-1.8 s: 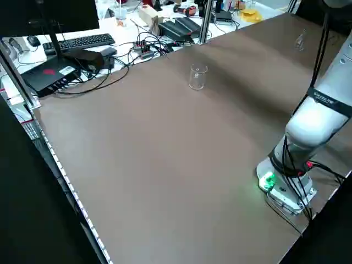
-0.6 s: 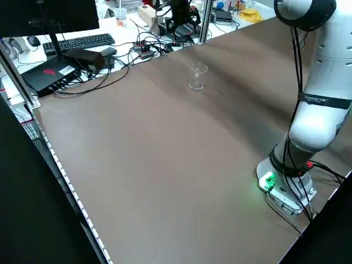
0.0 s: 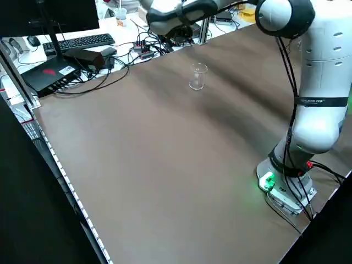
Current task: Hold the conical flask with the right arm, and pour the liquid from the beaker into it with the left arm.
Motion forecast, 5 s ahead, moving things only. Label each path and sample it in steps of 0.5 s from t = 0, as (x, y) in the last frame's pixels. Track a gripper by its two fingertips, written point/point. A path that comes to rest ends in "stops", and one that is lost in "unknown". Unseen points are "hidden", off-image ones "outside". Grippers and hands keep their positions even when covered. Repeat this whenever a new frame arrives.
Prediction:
left gripper: (172, 47)/(192, 43) (173, 53)/(191, 54) (175, 59)/(190, 66) (179, 63)/(194, 71) (184, 68)/(199, 76) (187, 69)/(202, 78) (190, 70)/(205, 78) (192, 71)/(207, 79) stops
right gripper: outside outside outside outside (313, 15)/(326, 18) (311, 19)/(323, 22) (307, 24)/(318, 28) (304, 28)/(315, 32) (302, 30)/(312, 34) (301, 31)/(310, 35) (301, 31)/(308, 34)

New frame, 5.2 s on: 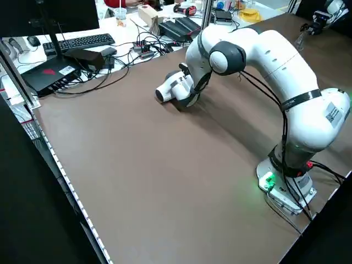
clear glass beaker: hidden hidden hidden hidden (232, 37) (237, 34) (243, 31) (245, 31) (247, 31) (249, 31) (251, 31)
clear conical flask: (300, 41) (300, 41) hidden hidden hidden hidden (286, 38) (283, 39) (277, 41) (270, 42) (262, 44)
left gripper: (194, 72)/(207, 79) (197, 66)/(210, 72) (205, 55)/(218, 62) (217, 43)/(230, 49) (227, 33)/(240, 39) (232, 30)/(245, 36) (238, 27)/(250, 34) (240, 26)/(253, 33) (242, 27)/(254, 33) (243, 27)/(256, 34) (245, 27)/(257, 34)
right gripper: (301, 31)/(307, 34) (302, 31)/(307, 34) (302, 30)/(306, 33) (301, 29)/(306, 31) (299, 28)/(304, 30) (294, 28)/(299, 31) (289, 29)/(294, 31) (284, 29)/(289, 31) (278, 30)/(282, 32) (270, 31)/(274, 34) (262, 33)/(266, 36)

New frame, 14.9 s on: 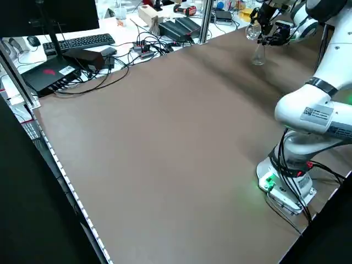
clear glass beaker: (254, 31) (254, 31) (255, 31) (249, 29) (240, 26) (231, 23) hidden hidden hidden hidden hidden
clear conical flask: (259, 53) (259, 54) (259, 55) (260, 54) (261, 53) (262, 52) hidden hidden hidden hidden (300, 42)
left gripper: (252, 23)/(259, 38) (252, 23)/(259, 38) (252, 23)/(261, 36) (245, 22)/(256, 33) (235, 20)/(247, 29) (225, 20)/(238, 26) (211, 37)/(225, 44) (198, 54)/(211, 61) (189, 65)/(203, 72) (187, 67)/(202, 75) (185, 68)/(202, 77)
right gripper: (259, 42)/(263, 45) (259, 43)/(263, 45) (259, 43)/(263, 46) (260, 43)/(264, 45) (261, 42)/(265, 44) (263, 40)/(267, 43) (277, 37)/(281, 39) (291, 33)/(296, 36) (300, 30)/(306, 33) (301, 29)/(309, 32) (303, 27)/(313, 32)

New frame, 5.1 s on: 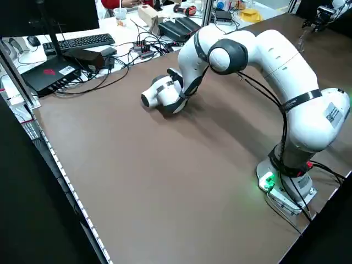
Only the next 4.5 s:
left gripper: (185, 69)/(201, 78) (180, 57)/(196, 66) (176, 45)/(191, 53) (180, 41)/(197, 41) (190, 35)/(208, 32) (203, 28)/(220, 24) (210, 22)/(228, 18) (211, 17)/(228, 13) (212, 14)/(229, 10) (212, 14)/(229, 9)
right gripper: (303, 27)/(313, 31) (306, 17)/(317, 20) (309, 7)/(321, 9) outside outside outside outside outside outside outside

